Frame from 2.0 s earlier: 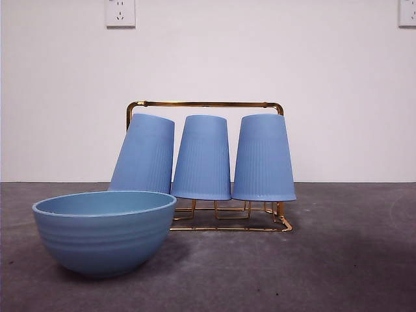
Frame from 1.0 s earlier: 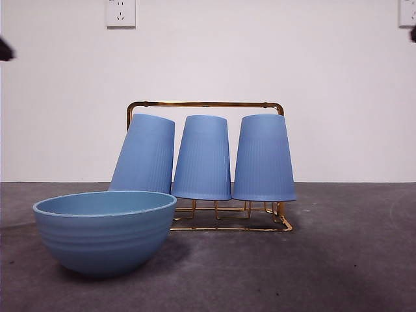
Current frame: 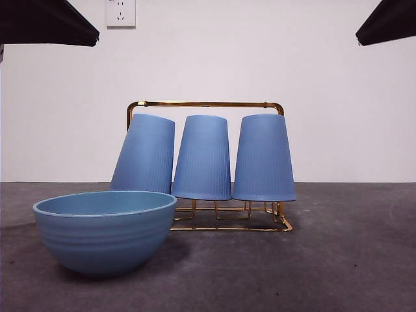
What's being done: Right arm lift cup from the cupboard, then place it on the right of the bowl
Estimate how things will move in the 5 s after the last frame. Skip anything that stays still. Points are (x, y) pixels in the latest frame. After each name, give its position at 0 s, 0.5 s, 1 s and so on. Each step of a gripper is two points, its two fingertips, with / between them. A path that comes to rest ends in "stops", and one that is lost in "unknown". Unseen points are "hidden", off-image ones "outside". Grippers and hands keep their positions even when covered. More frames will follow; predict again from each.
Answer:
blue ribbed cup: (264, 159) (264, 159) (264, 159) (264, 159) (264, 159) (264, 158) (268, 130) (285, 86) (318, 79) (288, 115) (237, 105)
left gripper: (96, 44)/(99, 35) (86, 72)/(112, 0) (88, 72)/(114, 0) (90, 72)/(116, 0) (92, 72)/(118, 0) (94, 71)/(119, 0) (96, 70)/(123, 0) (101, 74)/(129, 2) (103, 88)/(133, 6) (115, 109)/(149, 11) (146, 122)/(181, 29)
right gripper: (356, 35)/(361, 44) (339, 8)/(374, 66) (314, 5)/(362, 66) (274, 55)/(330, 84) (237, 122)/(289, 127) (242, 137)/(288, 137) (250, 110)/(289, 108) (271, 59)/(314, 65) (311, 35)/(361, 59) (295, 64)/(340, 113) (254, 55)/(283, 120)

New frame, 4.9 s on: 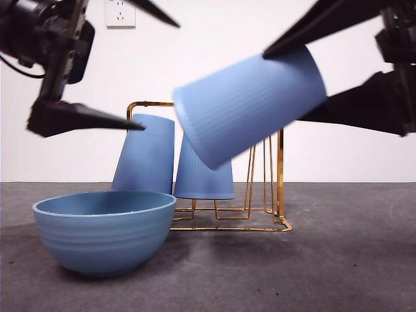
blue ribbed cup: (248, 105) (195, 103) (175, 102) (186, 93) (180, 124) (212, 141) (229, 178) (233, 204) stops
left gripper: (144, 128)/(179, 27) (154, 98)/(185, 37) (167, 75)/(183, 55) (185, 60)/(197, 49) (192, 87)/(203, 79) (232, 109)/(242, 103) (254, 154)/(264, 153) (245, 186)/(294, 184) (208, 108)/(284, 95) (109, 42)/(155, 30) outside
right gripper: (264, 55)/(292, 119) (218, 53)/(245, 123) (204, 41)/(242, 134) (246, 36)/(289, 133) (294, 15)/(341, 116) outside outside outside outside outside outside

